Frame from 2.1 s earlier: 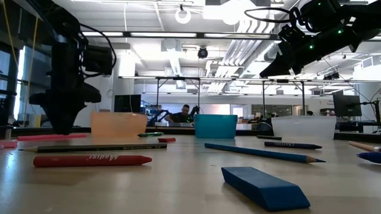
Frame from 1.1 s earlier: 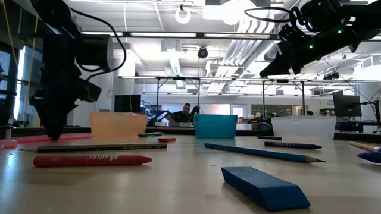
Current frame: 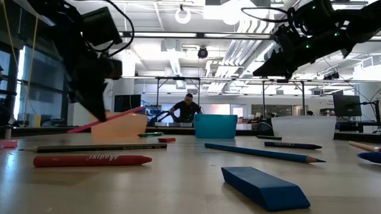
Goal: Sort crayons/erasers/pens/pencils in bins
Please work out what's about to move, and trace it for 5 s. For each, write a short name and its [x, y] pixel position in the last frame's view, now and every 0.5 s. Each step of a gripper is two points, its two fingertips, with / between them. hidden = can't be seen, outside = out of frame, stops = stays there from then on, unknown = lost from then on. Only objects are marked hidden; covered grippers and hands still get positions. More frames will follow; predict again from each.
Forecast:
pink pencil: [105, 120] [148, 95] [161, 130] [157, 136] [158, 136] [158, 136] [158, 136] [158, 137] [159, 137] [162, 136] [172, 125]
robot's left gripper: [104, 119]/[104, 119] [145, 96]/[145, 96] [148, 90]/[148, 90] [139, 106]/[139, 106] [141, 125]/[145, 124] [144, 138]/[149, 138] [143, 143]/[143, 143] [139, 142]/[139, 142] [127, 140]/[127, 140] [127, 139]/[127, 139] [137, 130]/[137, 130]
robot's right gripper: [253, 75]/[253, 75] [228, 78]/[228, 78] [190, 81]/[191, 87] [186, 85]/[187, 90] [196, 79]/[196, 80] [196, 80]/[196, 81] [197, 82]/[197, 83] [199, 85]/[199, 86] [198, 99]/[199, 100] [202, 112]/[202, 113] [205, 116]/[203, 116]

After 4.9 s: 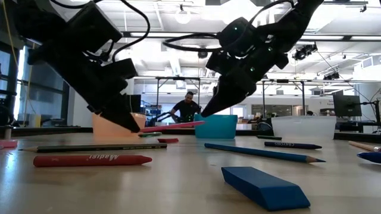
pink pencil: [171, 127] [175, 120] [179, 111] [186, 90] [185, 90] [185, 90] [196, 95] [207, 102] [212, 111] hidden hidden
robot's left gripper: [137, 130]/[137, 130] [142, 126]/[142, 126] [151, 115]/[152, 115] [164, 98]/[164, 98] [164, 98]/[164, 97] [160, 91]/[162, 89] [145, 78]/[145, 78] [144, 79]/[144, 79] [144, 80]/[144, 80] [144, 80]/[144, 80] [143, 83]/[143, 83]
robot's right gripper: [204, 115]/[203, 116] [216, 115]/[215, 118] [205, 95]/[208, 106] [191, 79]/[195, 90] [193, 77]/[193, 79] [197, 73]/[197, 73] [210, 65]/[210, 65] [210, 97]/[210, 97] [209, 115]/[209, 115] [208, 117]/[210, 118] [213, 96]/[213, 97]

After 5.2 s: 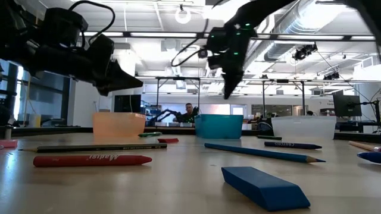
dark blue crayon: [293, 145] [293, 145] [293, 145] [293, 145] [293, 145] [293, 145] [293, 145] [293, 145] [293, 145] [291, 141] [279, 123]
robot's right gripper: [226, 99]/[226, 99] [228, 112]/[228, 112] [214, 116]/[214, 116] [208, 112]/[208, 112] [195, 89]/[195, 89] [211, 90]/[211, 90] [262, 89]/[262, 89] [294, 123]/[297, 124] [300, 136]/[303, 137] [308, 151]/[309, 151] [312, 148]/[312, 148]

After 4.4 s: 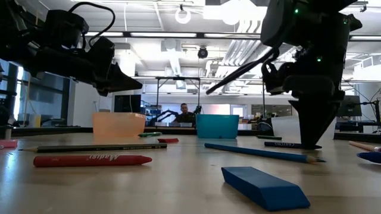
dark blue crayon: [293, 145] [281, 126] [269, 108] [219, 66] [188, 39] [183, 33] [183, 30] [176, 31] [149, 60] [135, 87] [127, 109]
robot's left gripper: [142, 87]/[142, 87] [142, 87]/[142, 87] [142, 72]/[142, 72] [147, 58]/[147, 55] [167, 38]/[166, 29] [184, 33]/[184, 23] [188, 25]/[188, 21] [182, 20]/[183, 19] [155, 57]/[155, 56] [132, 96]/[132, 96] [131, 120]/[131, 120]
robot's right gripper: [306, 151]/[308, 150] [314, 151]/[314, 151] [286, 116]/[286, 116] [226, 74]/[226, 74] [190, 49]/[190, 50] [188, 45]/[188, 45] [188, 42]/[187, 42] [187, 43]/[187, 48] [188, 55]/[189, 58] [190, 64]/[191, 64] [191, 66]/[191, 66]

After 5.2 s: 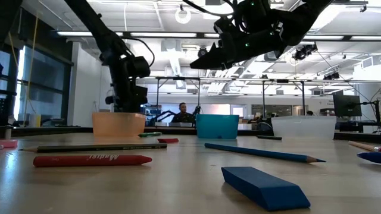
blue pencil: [264, 153] [264, 153] [264, 153] [264, 153] [264, 153] [264, 153] [264, 153] [264, 153] [264, 153] [253, 137] [218, 98]
robot's left gripper: [129, 124]/[129, 124] [130, 111]/[133, 111] [156, 81]/[156, 81] [144, 73]/[144, 73] [140, 75]/[140, 75] stops
robot's right gripper: [191, 66]/[191, 66] [192, 68]/[192, 68] [199, 83]/[199, 83] [206, 95]/[206, 95] [213, 86]/[213, 86] [238, 92]/[242, 95] [245, 126]/[256, 129] [243, 145]/[255, 146] [246, 155]/[252, 155] [246, 152]/[248, 152] [206, 108]/[208, 108]

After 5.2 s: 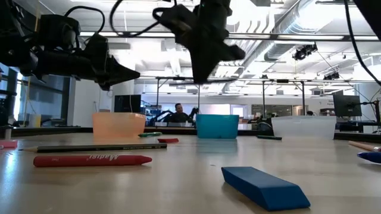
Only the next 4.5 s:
blue pencil: [204, 82] [208, 72] [215, 104] hidden hidden hidden hidden hidden hidden hidden
robot's left gripper: [140, 76]/[140, 76] [140, 76]/[140, 76] [140, 77]/[140, 77] [140, 77]/[140, 77] [140, 77]/[140, 77] [140, 78]/[140, 78] [140, 78]/[140, 78] [144, 89]/[144, 89] [131, 91]/[131, 91] [80, 88]/[78, 87]
robot's right gripper: [200, 83]/[201, 83] [206, 72]/[207, 73] [212, 107]/[213, 108] [213, 123]/[214, 123] [212, 124]/[214, 124] [207, 113]/[211, 115] [198, 76]/[198, 77] [209, 70]/[209, 70] [227, 52]/[227, 52] [234, 61]/[234, 61]

